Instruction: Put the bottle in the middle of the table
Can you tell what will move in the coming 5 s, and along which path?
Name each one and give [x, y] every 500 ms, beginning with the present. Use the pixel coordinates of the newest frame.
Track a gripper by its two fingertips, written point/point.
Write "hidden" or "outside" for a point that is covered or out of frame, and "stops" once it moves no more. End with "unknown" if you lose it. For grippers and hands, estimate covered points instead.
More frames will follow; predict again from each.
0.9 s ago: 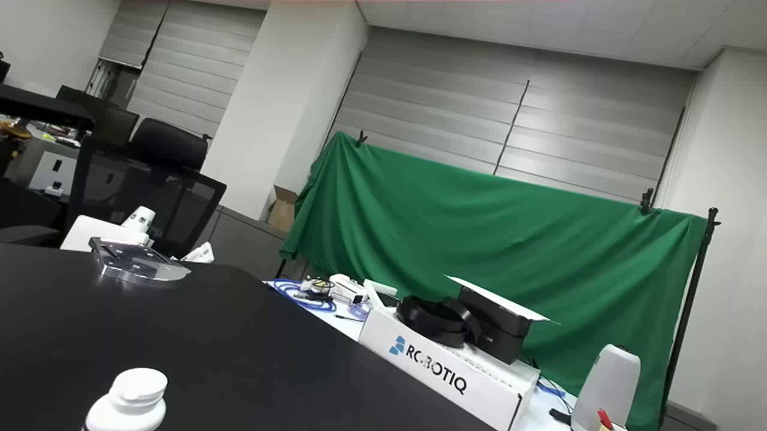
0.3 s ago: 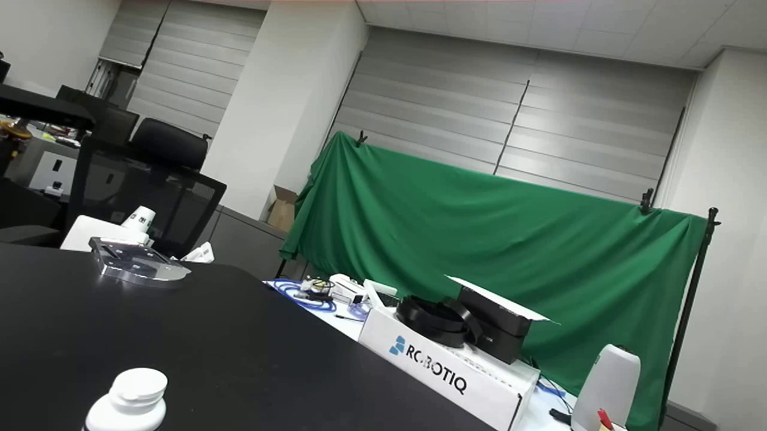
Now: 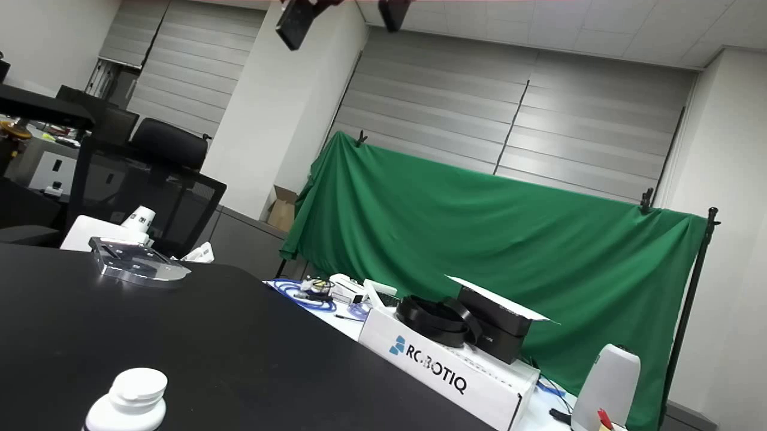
white pill bottle: [123, 417] [123, 417] [123, 417] [123, 417] [123, 417] [123, 417] [123, 417] [123, 417] [121, 416] [121, 417] [169, 405]
gripper: [387, 18]/[293, 38] [326, 147]/[253, 137] [245, 218]/[172, 194] [241, 232]/[168, 206] [228, 303]/[159, 273] [213, 346]/[152, 310] [190, 375]/[131, 334] [169, 399]/[113, 354] [146, 413]/[110, 380] [145, 411]/[121, 388] [181, 389]/[153, 367]

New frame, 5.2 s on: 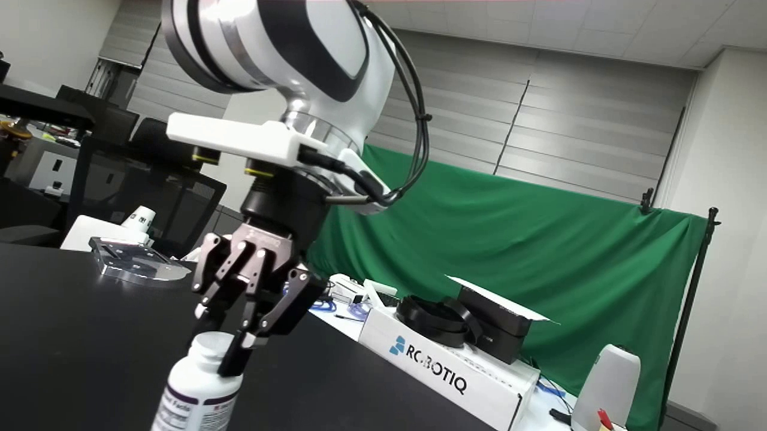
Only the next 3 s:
white pill bottle: [197, 397] [309, 381] [321, 382] [325, 384] [341, 370] [316, 354] [297, 367]
gripper: [227, 372]/[198, 352] [340, 348]/[307, 332] [344, 353]/[311, 337] [347, 358]/[316, 341] [368, 352]/[341, 341] [336, 337]/[312, 328] [317, 350]/[294, 340]

